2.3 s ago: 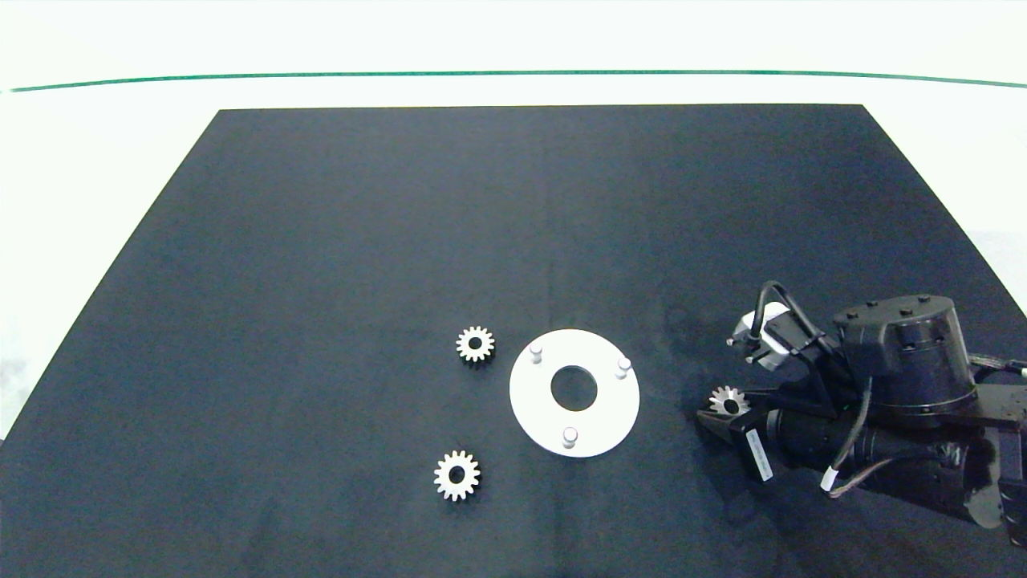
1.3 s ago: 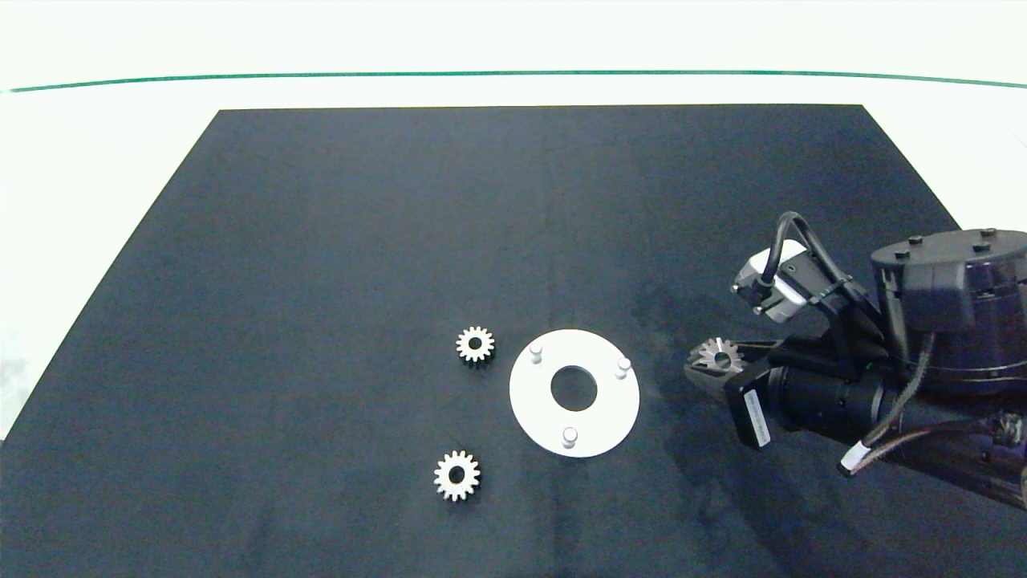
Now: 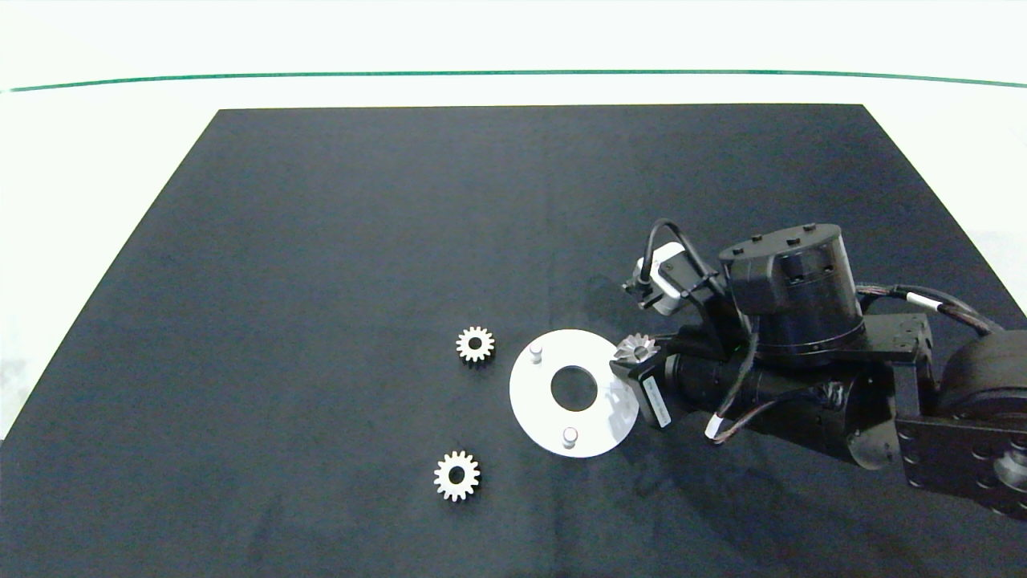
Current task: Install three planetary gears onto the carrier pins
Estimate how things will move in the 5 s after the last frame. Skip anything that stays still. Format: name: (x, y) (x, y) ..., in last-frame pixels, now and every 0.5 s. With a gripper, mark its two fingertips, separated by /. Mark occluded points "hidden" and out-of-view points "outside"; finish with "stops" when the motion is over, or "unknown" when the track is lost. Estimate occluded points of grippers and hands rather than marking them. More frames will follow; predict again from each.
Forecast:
small silver gear: (636, 352) (632, 353) (628, 355) (625, 359) (623, 366) stops
robot's left gripper: outside outside outside outside outside outside outside (143, 509)/outside (281, 473)/(345, 574) (353, 449)/(416, 550) (413, 449)/(475, 544)
robot's right gripper: (628, 354)/(642, 345) (618, 355)/(632, 346) (619, 357)/(633, 348) (616, 359)/(630, 350) (586, 378)/(657, 333) (663, 367)/(754, 319) (1007, 386)/outside outside outside stops

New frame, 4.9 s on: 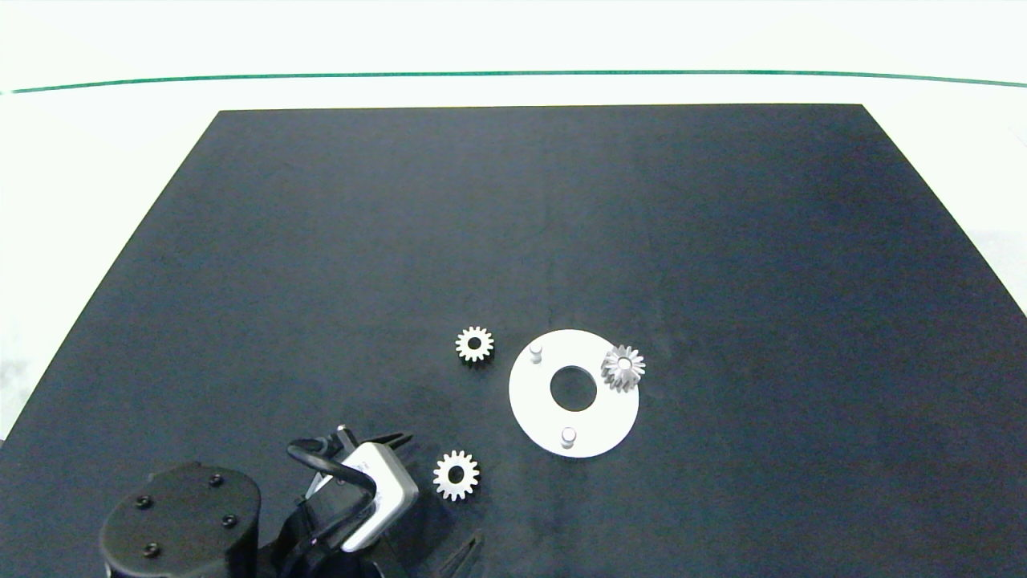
small silver gear: (457, 475) (457, 475) (457, 475) (457, 475) (457, 475) (459, 475) (459, 475) (484, 473) (512, 466) (531, 442) hidden
robot's left gripper: (409, 447)/(472, 542) (428, 449)/(488, 537) (440, 453)/(489, 526) (446, 453)/(486, 510) (451, 462)/(480, 505) (454, 468)/(475, 499) (459, 475)/(470, 491) (473, 475)/(483, 490) (510, 472)/(520, 489) (535, 434)/(546, 451) (559, 437)/(570, 454)

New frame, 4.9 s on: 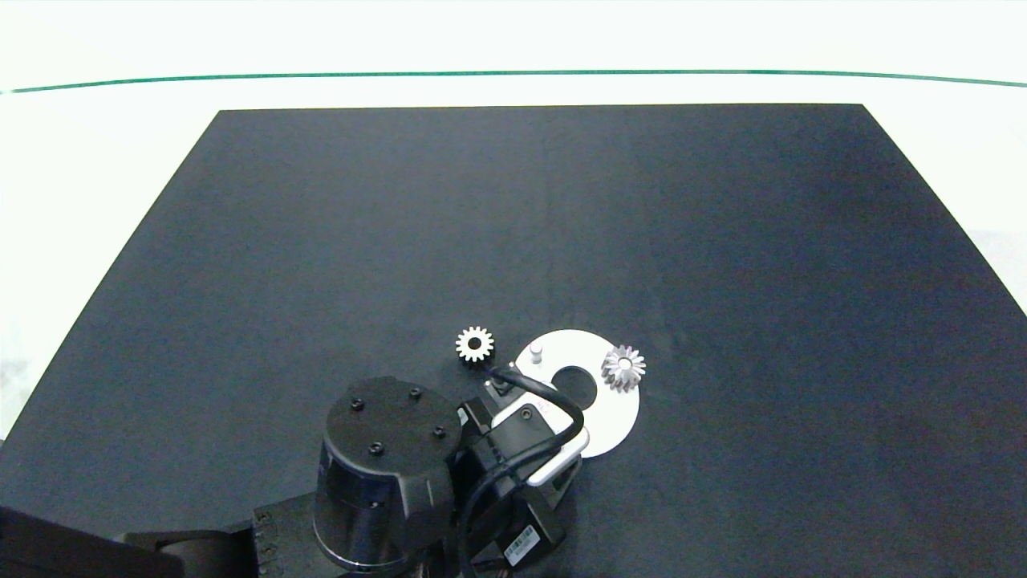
robot's left gripper: (555, 437)/(567, 453) (570, 443)/(581, 460) (576, 442)/(587, 458) (576, 439)/(587, 455) (574, 436)/(584, 451) (570, 430)/(580, 445) (569, 433)/(579, 448) (572, 436)/(582, 451) (547, 404)/(608, 498) (548, 401)/(609, 494) (491, 351)/(557, 443)

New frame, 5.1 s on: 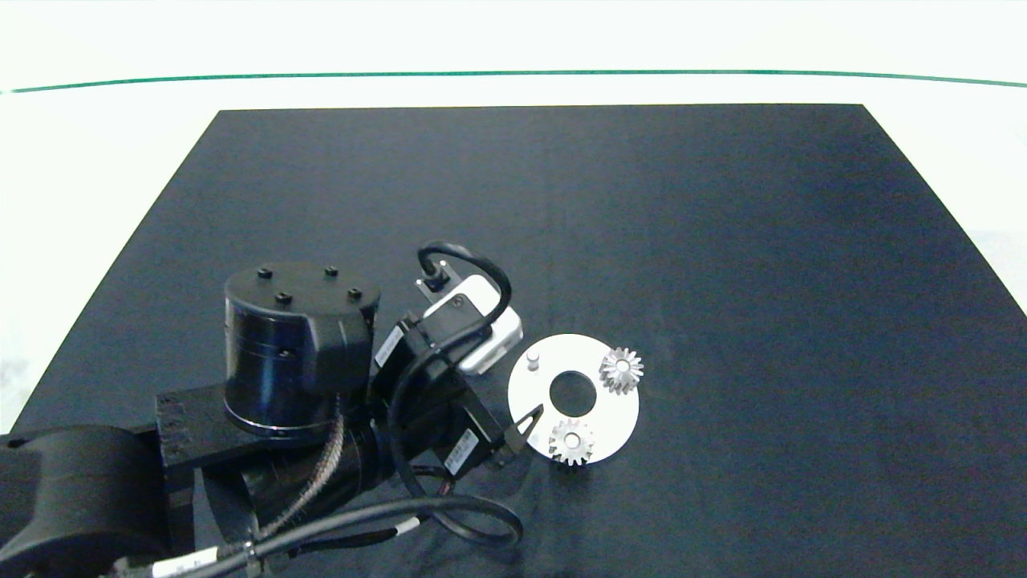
robot's left gripper: (479, 335)/(545, 423) (446, 305)/(510, 380) (460, 314)/(519, 383) (460, 324)/(510, 385) (461, 327)/(502, 376) (465, 333)/(497, 372) (472, 336)/(496, 364) (478, 342)/(493, 360) (483, 349)/(490, 358) (480, 345)/(487, 354) (476, 338)/(483, 348)

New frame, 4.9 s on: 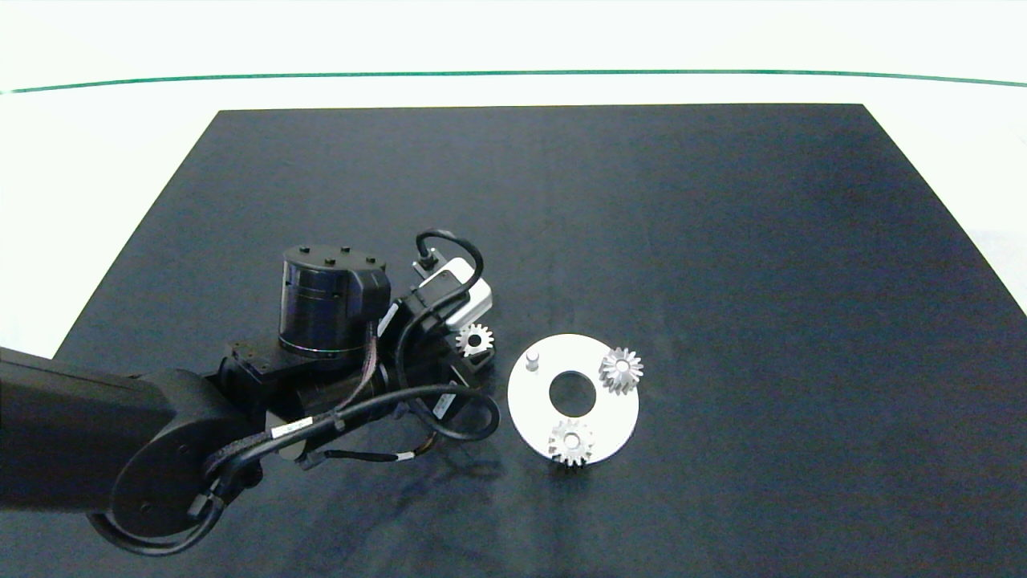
robot's left gripper: (477, 338)/(484, 348) (451, 311)/(506, 380) (449, 309)/(505, 378) (456, 315)/(509, 379) (458, 323)/(500, 375) (463, 323)/(498, 365) (468, 329)/(495, 362) (473, 338)/(492, 361) (477, 343)/(488, 356) (476, 348)/(482, 355) (470, 341)/(476, 349)

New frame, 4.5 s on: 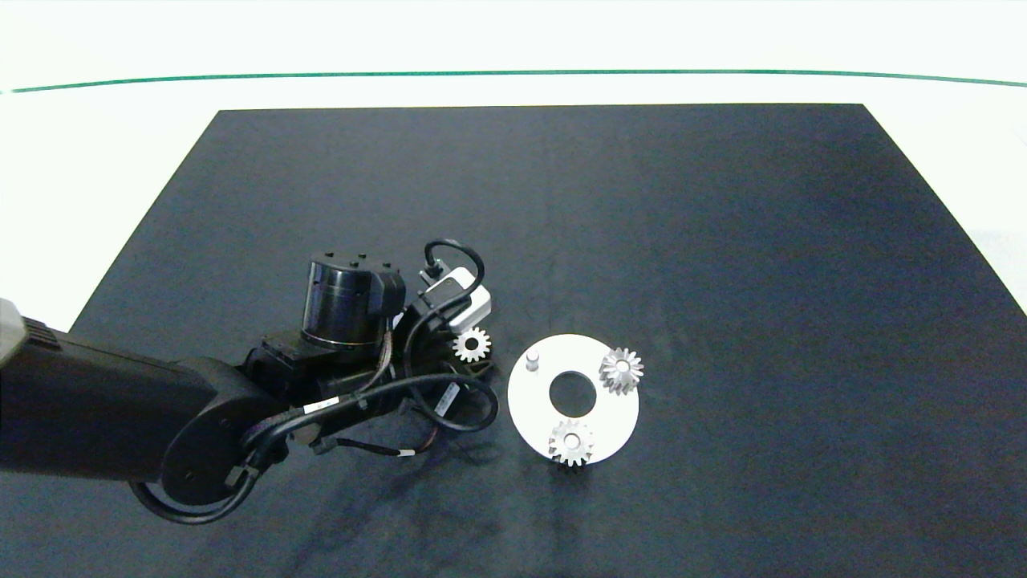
small silver gear: (472, 347) (483, 349) (494, 352) (512, 354) (533, 355) (537, 352) stops
robot's left gripper: (475, 349)/(481, 356) (470, 341)/(476, 348) (490, 349)/(496, 358) (522, 356)/(529, 365) (535, 356)/(541, 365) (539, 356)/(545, 364) stops

